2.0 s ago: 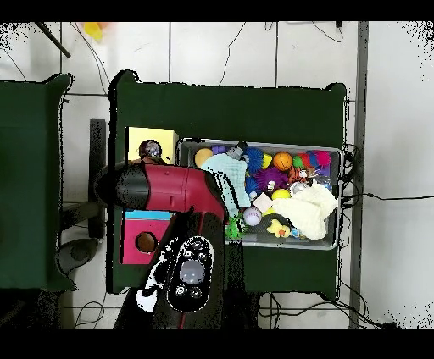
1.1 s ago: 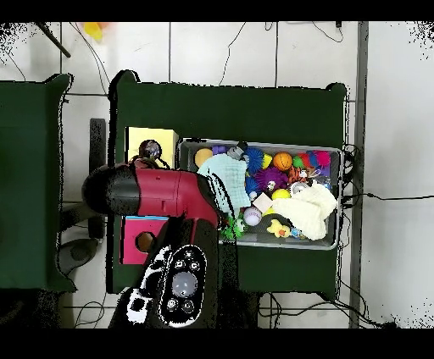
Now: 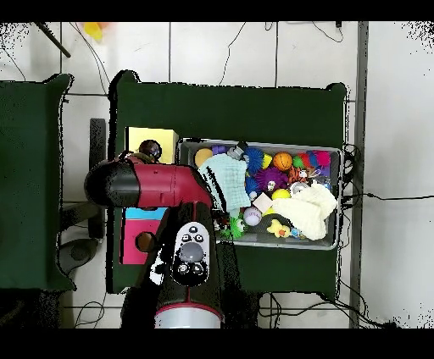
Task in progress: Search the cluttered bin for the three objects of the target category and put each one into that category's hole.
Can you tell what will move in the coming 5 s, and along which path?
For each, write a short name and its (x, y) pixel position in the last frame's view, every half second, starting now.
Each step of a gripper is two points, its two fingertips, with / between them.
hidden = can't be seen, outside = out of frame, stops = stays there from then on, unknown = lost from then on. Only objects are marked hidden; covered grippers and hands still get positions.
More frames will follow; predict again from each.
gripper: (147, 156)/(160, 161) (146, 158)/(159, 162) (146, 158)/(159, 163) (148, 161)/(162, 166) (146, 163)/(159, 167) (144, 165)/(158, 168) (145, 168)/(159, 172) (153, 175)/(167, 179) (154, 176)/(168, 179) (173, 173)/(186, 178) (210, 168)/(223, 174)

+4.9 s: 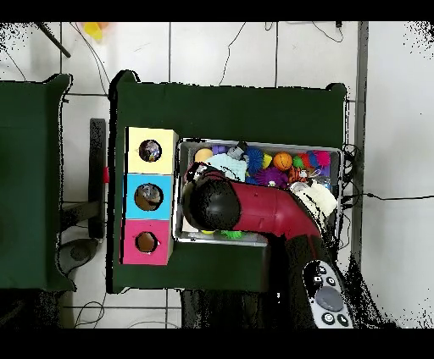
gripper: (204, 166)/(217, 173) (212, 175)/(225, 180) (211, 188)/(224, 193) (213, 216)/(226, 220) (195, 239)/(208, 240) (196, 241)/(209, 242) (201, 236)/(215, 237) (202, 220)/(216, 221) (199, 206)/(213, 207) (176, 205)/(190, 204) (156, 205)/(170, 203)

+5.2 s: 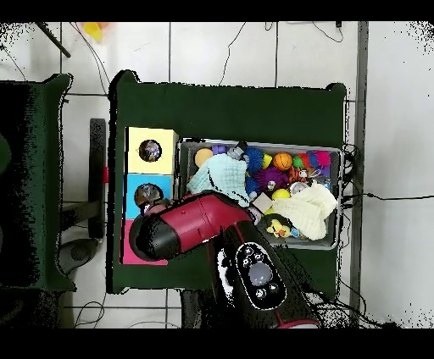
gripper: (161, 201)/(175, 200) (173, 195)/(188, 194) (209, 185)/(224, 187) (232, 184)/(246, 187) (229, 184)/(244, 186) (226, 193)/(240, 195) (221, 204)/(235, 204) (220, 207)/(234, 207) (219, 201)/(232, 202) (220, 196)/(232, 197) (222, 192)/(234, 193)

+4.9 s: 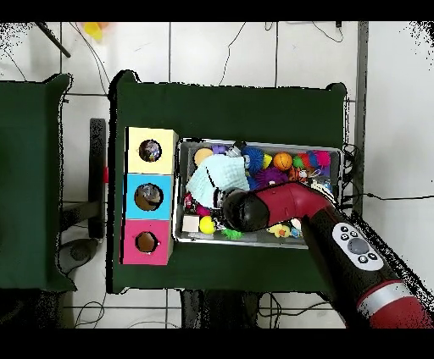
light blue cloth: (219, 183) (219, 181) (218, 181) (209, 177) (198, 172) (202, 173) (204, 174) stops
gripper: (222, 192)/(234, 193) (236, 178)/(250, 179) (241, 169)/(255, 170) (201, 165)/(214, 164) (181, 165)/(194, 164) (197, 171)/(210, 171) (206, 173)/(219, 173) (211, 176)/(225, 177) (226, 178)/(240, 179) (230, 181)/(243, 183) (232, 187)/(245, 188)

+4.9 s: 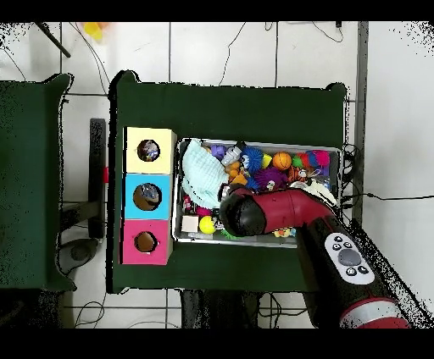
gripper: (231, 185)/(243, 187) (239, 187)/(252, 189) (253, 183)/(265, 186) (252, 184)/(265, 187) (249, 198)/(261, 200) (258, 207)/(270, 211) (269, 211)/(281, 214) (266, 213)/(278, 216) (259, 220)/(271, 222) (256, 223)/(268, 225) (259, 219)/(270, 221)

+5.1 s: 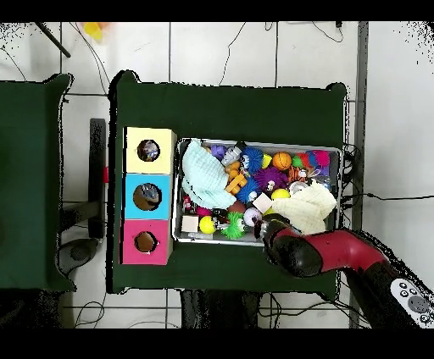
yellow plush toy: (279, 229) (279, 229) (279, 229) (279, 229) (279, 229) (279, 229) (281, 228) (279, 227) (274, 226) (267, 228) (260, 233)
gripper: (259, 219)/(271, 220) (267, 218)/(278, 220) (276, 220)/(287, 221) (272, 221)/(283, 222) (268, 219)/(279, 219) (271, 219)/(282, 220) (276, 221)/(287, 222) (280, 221)/(282, 221) (273, 218)/(273, 218) (266, 223)/(266, 223) (261, 227)/(261, 227)

